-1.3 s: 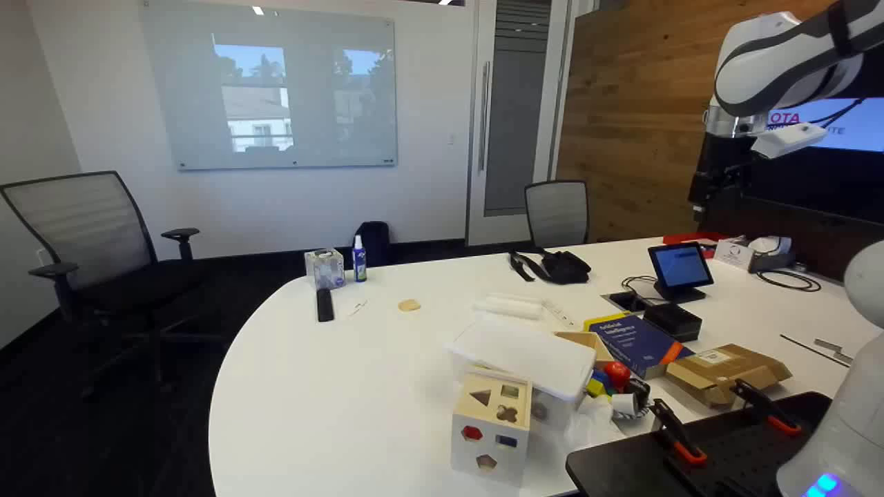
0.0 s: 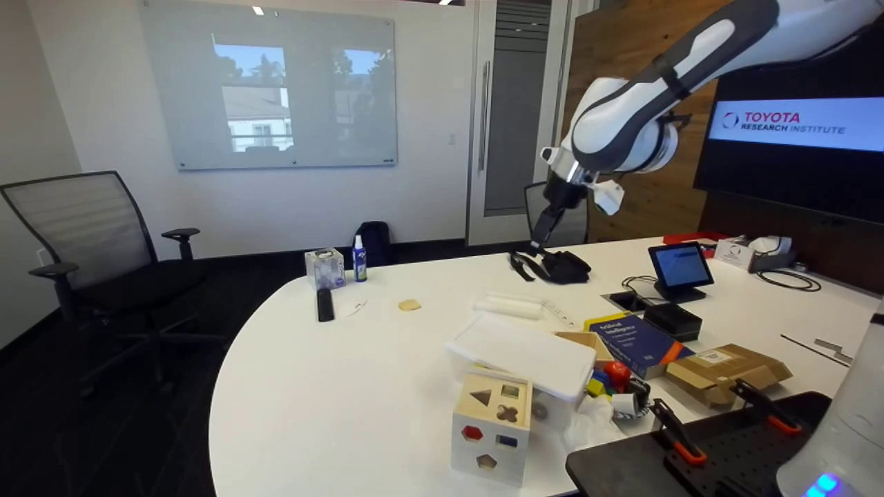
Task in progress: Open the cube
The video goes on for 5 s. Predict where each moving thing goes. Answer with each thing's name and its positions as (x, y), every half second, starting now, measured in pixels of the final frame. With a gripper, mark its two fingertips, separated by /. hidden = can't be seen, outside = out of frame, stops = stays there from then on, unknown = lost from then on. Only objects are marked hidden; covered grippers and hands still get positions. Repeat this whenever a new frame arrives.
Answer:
gripper: (541, 240)/(531, 254) (505, 297)/(501, 312) (512, 340)/(508, 351) (508, 363)/(505, 369) (508, 377)/(505, 379) (512, 384)/(511, 388) (509, 383)/(508, 389) (504, 387)/(504, 393) (505, 388)/(505, 394) (508, 390)/(510, 398) (510, 389)/(516, 400)

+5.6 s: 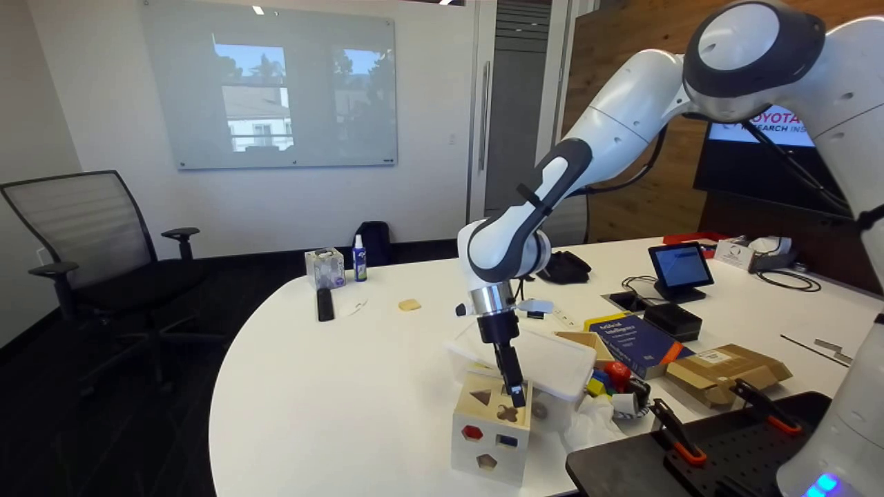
wooden lid with shape cutouts: (493, 400) (492, 400) (489, 399) (482, 397) (473, 396) (466, 395) (457, 394) (447, 393) (442, 390) stops
gripper: (511, 393)/(518, 405) (509, 396)/(517, 408) (502, 395)/(511, 408) (494, 394)/(503, 406) (486, 392)/(496, 404) (479, 391)/(490, 403) (471, 389)/(485, 402) (460, 387)/(474, 402) (454, 385)/(467, 400) (454, 384)/(468, 400) (453, 373)/(467, 389)

